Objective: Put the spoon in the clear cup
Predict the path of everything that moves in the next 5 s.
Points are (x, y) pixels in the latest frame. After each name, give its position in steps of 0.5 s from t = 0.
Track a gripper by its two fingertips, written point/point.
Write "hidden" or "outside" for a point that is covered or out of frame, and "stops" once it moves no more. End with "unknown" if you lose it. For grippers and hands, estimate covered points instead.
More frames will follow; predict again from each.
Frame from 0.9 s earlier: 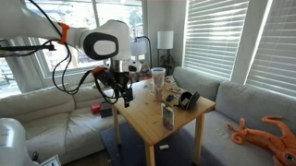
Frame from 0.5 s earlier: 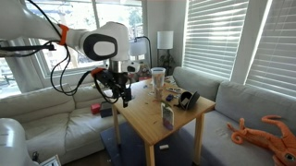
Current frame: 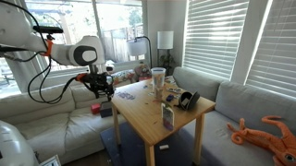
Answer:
dark spoon: (113, 94) (113, 94) (113, 94) (113, 94) (113, 94) (113, 94) (113, 94) (114, 94) (117, 92) (121, 88) (133, 69)
gripper: (110, 100)/(99, 98) (118, 93)/(106, 94) (117, 90)/(105, 91) (118, 90)/(109, 91) (115, 88)/(112, 89) (117, 87)/(115, 88) (120, 88)/(112, 89) (118, 90)/(114, 91) (118, 91)/(117, 91) (122, 86)/(121, 86) (134, 66)/(133, 66)

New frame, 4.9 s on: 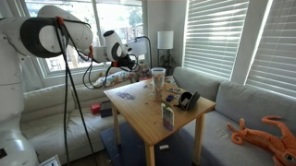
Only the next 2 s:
dark spoon: (131, 70) (143, 61) (157, 49) (158, 53) (158, 56)
gripper: (132, 69)/(131, 69) (141, 61)/(140, 61) (157, 48)/(156, 48) (157, 54)/(156, 54) (159, 55)/(158, 55)

